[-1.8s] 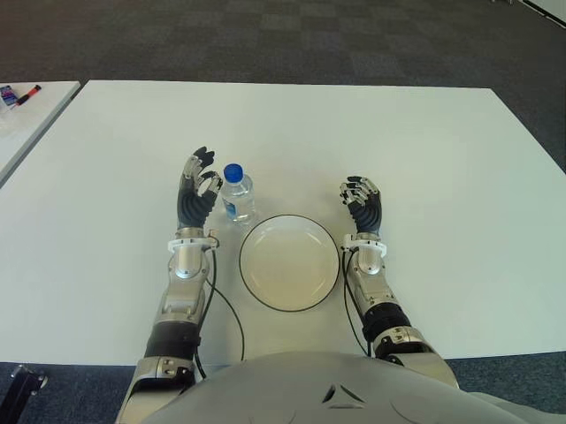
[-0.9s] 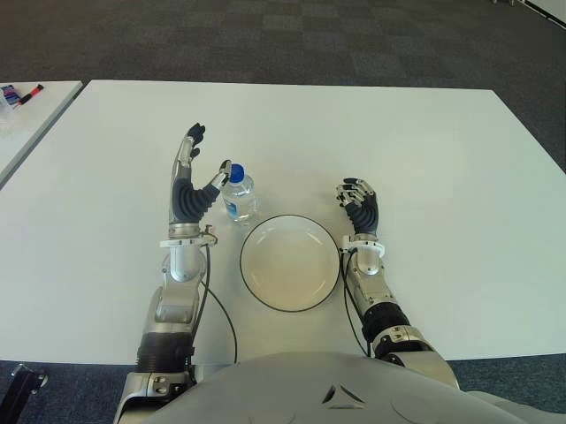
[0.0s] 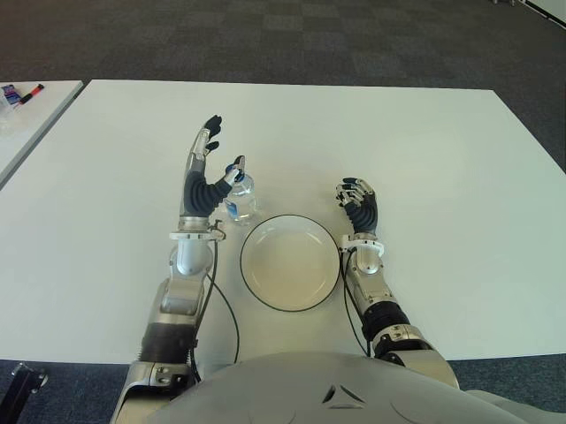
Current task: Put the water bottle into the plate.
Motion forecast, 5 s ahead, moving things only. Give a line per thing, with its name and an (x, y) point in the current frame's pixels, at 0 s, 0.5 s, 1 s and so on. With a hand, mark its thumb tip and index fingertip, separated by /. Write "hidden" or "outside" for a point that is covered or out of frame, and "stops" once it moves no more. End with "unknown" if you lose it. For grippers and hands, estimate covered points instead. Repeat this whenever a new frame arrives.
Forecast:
left robot hand: (241, 156)/(216, 117) (255, 149)/(236, 114) (257, 145)/(241, 112) (260, 140)/(246, 110) (263, 135)/(250, 108) (263, 136)/(251, 108) (264, 137)/(251, 108) (264, 141)/(251, 111) (266, 148)/(251, 115) (267, 155)/(250, 119) (267, 159)/(249, 123)

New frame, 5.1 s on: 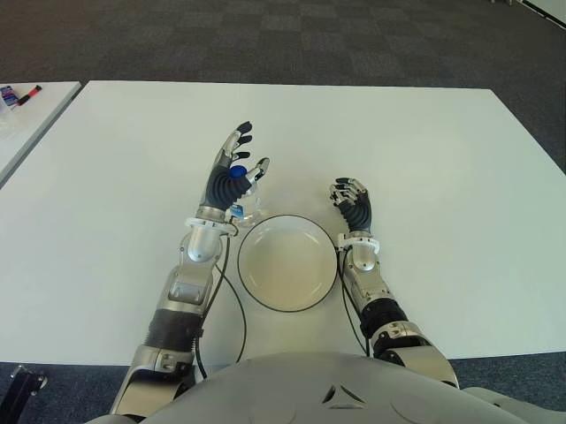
clear water bottle with blue cap: (242, 197) (242, 197) (242, 197) (242, 197) (245, 194) (245, 189) stops
left robot hand: (267, 159)/(249, 123) (267, 159)/(249, 123) (263, 158)/(248, 125) (260, 160)/(247, 129) (258, 165)/(246, 138) (258, 170)/(245, 142) stops

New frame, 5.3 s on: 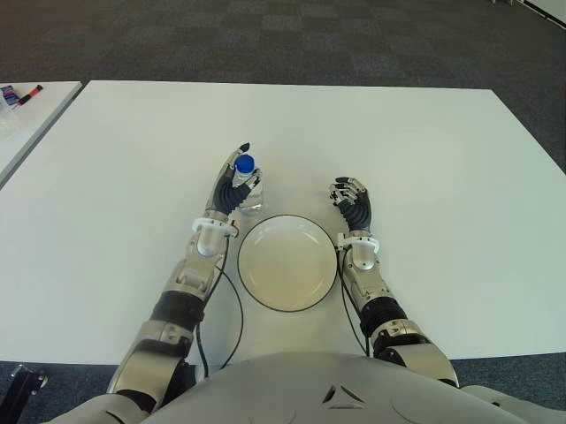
left robot hand: (259, 170)/(249, 144) (257, 169)/(247, 143) (259, 169)/(249, 144) (262, 170)/(251, 145) (264, 173)/(251, 146) (267, 181)/(249, 150) (270, 188)/(249, 155) (272, 191)/(250, 157) (273, 194)/(250, 158) stops

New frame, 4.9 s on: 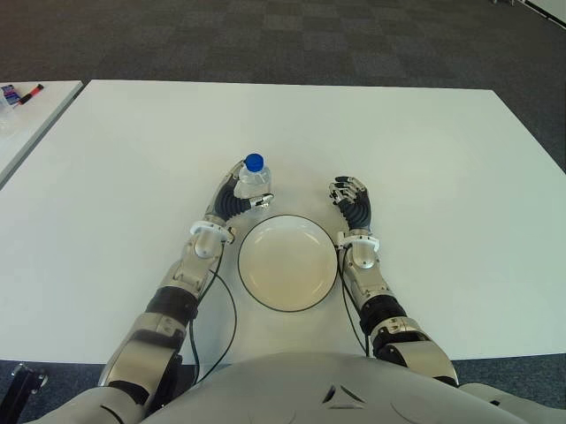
clear water bottle with blue cap: (256, 185) (256, 185) (256, 185) (256, 185) (255, 184) (247, 175) (243, 170) (243, 168) (241, 166) stops
left robot hand: (272, 196)/(249, 159) (271, 199)/(248, 163) (270, 202)/(248, 165) (270, 204)/(248, 166) (269, 204)/(247, 166) (259, 194)/(237, 167) (253, 187)/(232, 167) (253, 185)/(232, 166) stops

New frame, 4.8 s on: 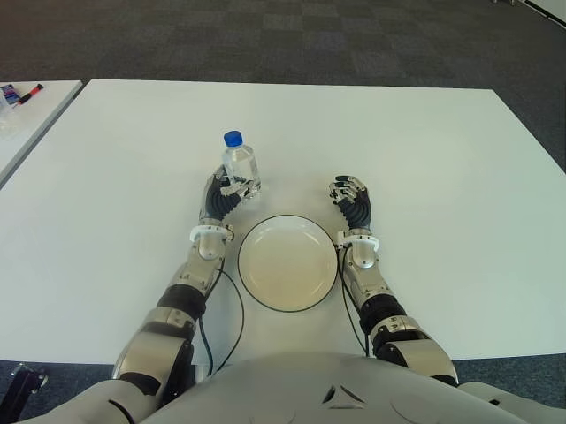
clear water bottle with blue cap: (241, 166) (241, 161) (243, 154) (245, 154) (246, 155) (249, 157) (259, 173) (262, 182) (266, 193) (267, 201) (267, 204)
left robot hand: (252, 182)/(230, 165) (253, 178)/(229, 162) (256, 174)/(229, 155) (258, 175)/(230, 155) (259, 176)/(230, 155) (262, 179)/(232, 158) (268, 195)/(241, 172) (271, 205)/(246, 180) (275, 216)/(252, 189) (275, 225)/(253, 197) (275, 227)/(254, 199)

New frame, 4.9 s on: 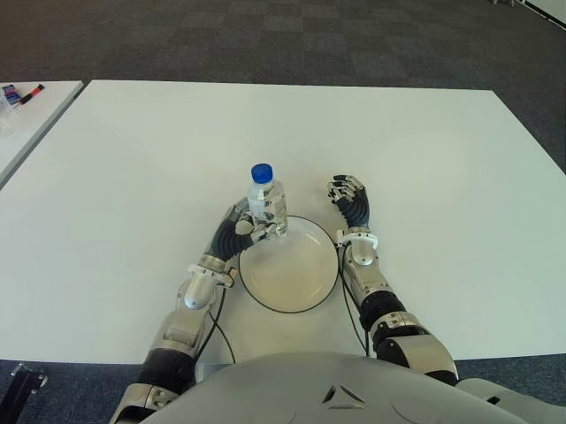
clear water bottle with blue cap: (267, 203) (268, 207) (269, 209) (269, 211) (270, 213) (273, 216) (275, 217) (275, 219) (276, 223) stops
left robot hand: (275, 226)/(254, 199) (275, 231)/(254, 201) (276, 233)/(254, 204) (276, 235)/(255, 206) (276, 237)/(256, 207) (279, 239)/(259, 208) (280, 241)/(261, 208) (279, 244)/(261, 210) stops

